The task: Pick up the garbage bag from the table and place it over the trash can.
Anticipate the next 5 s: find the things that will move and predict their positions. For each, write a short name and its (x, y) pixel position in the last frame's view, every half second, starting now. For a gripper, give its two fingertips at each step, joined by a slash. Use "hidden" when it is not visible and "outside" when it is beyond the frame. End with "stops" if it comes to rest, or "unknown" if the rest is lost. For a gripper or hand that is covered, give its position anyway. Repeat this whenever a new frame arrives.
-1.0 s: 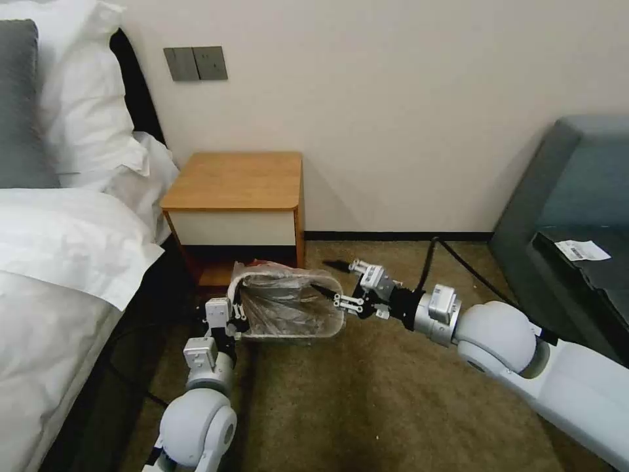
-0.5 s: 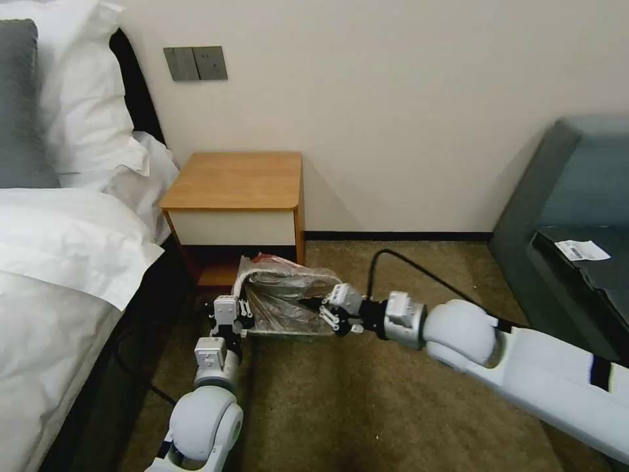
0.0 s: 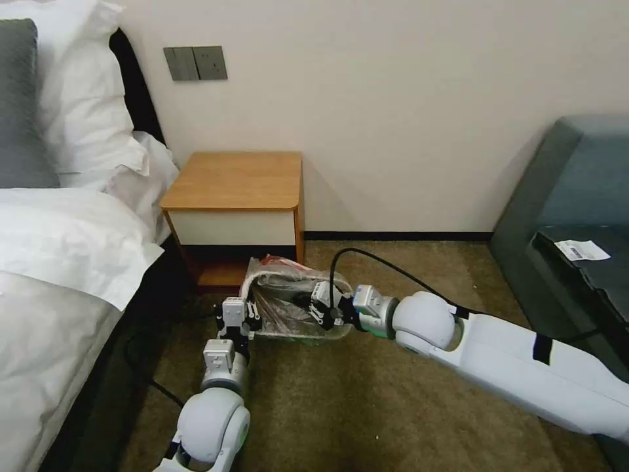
light green trash can: (297, 307) (302, 308) (308, 310) (308, 311) (302, 311) (297, 310) (308, 322) (312, 340) (312, 340) (310, 334) (308, 328)
clear plastic garbage bag: (295, 300) (300, 301) (305, 302) (305, 303) (300, 304) (295, 303) (308, 317) (312, 336) (312, 336) (309, 326) (307, 316)
robot's left gripper: (248, 285)/(251, 285) (253, 284)/(256, 284) (260, 287)/(263, 287) (264, 285)/(267, 285) (249, 290)/(252, 290) (244, 292)/(246, 291) (255, 307)/(257, 307) (261, 325)/(263, 324) (261, 330)/(263, 329) (254, 317)/(274, 316) (239, 302)/(277, 301)
robot's right gripper: (295, 300)/(295, 301) (292, 301)/(292, 301) (290, 302)/(289, 302) (288, 306)/(288, 307) (286, 296)/(286, 296) (316, 290)/(316, 290) (344, 272)/(344, 272) (352, 253)/(336, 265) (383, 258)/(342, 271) (379, 260)/(336, 274) (373, 267)/(331, 277)

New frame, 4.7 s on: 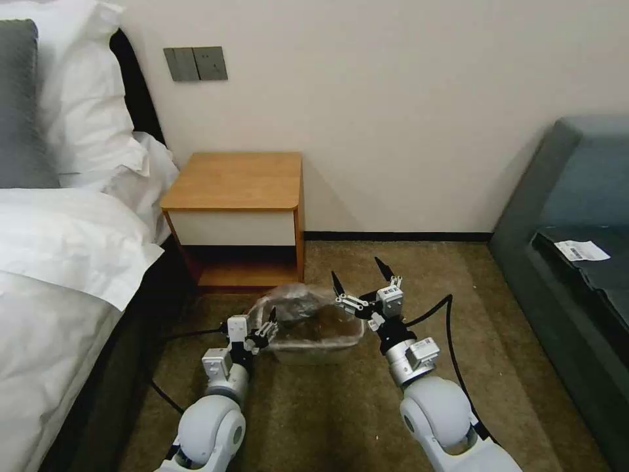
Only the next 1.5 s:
clear plastic garbage bag: (307, 320) (307, 314) (308, 308) (309, 303)
robot's left gripper: (247, 311)/(274, 309) (239, 300)/(278, 299) (236, 284)/(275, 288) (228, 284)/(268, 286)
robot's right gripper: (377, 260)/(335, 274) (371, 269)/(329, 279) (386, 271)/(343, 276) (394, 278)/(351, 285)

